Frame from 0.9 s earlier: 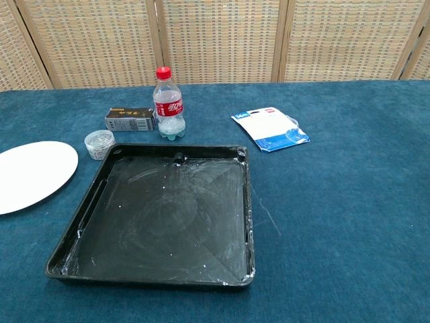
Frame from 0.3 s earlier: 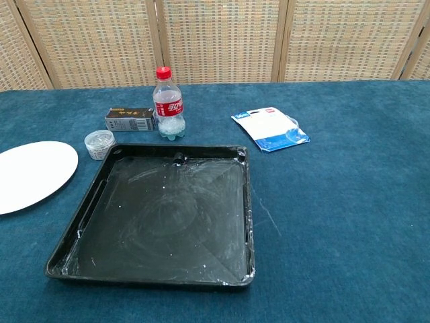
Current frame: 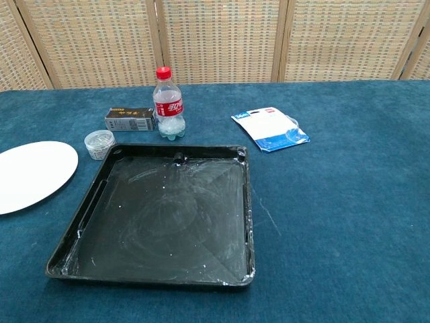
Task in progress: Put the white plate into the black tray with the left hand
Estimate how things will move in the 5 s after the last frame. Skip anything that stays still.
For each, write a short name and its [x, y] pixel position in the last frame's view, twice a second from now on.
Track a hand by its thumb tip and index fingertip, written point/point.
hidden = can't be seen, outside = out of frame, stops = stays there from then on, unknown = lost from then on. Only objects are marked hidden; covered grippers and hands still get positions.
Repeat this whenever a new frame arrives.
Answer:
white plate: [16, 178] [16, 178] [16, 178] [16, 177] [17, 173] [16, 165] [2, 124] [48, 42] [163, 147] [176, 173] [182, 192]
left robot hand: outside [0, 225]/[4, 184] [0, 222]/[4, 183] [1, 216]/[2, 187] [2, 207]/[0, 186] [1, 191]/[0, 181] outside [1, 61]/[0, 48] [109, 155]/[112, 144] [129, 184]/[133, 175] [137, 212]/[163, 157]

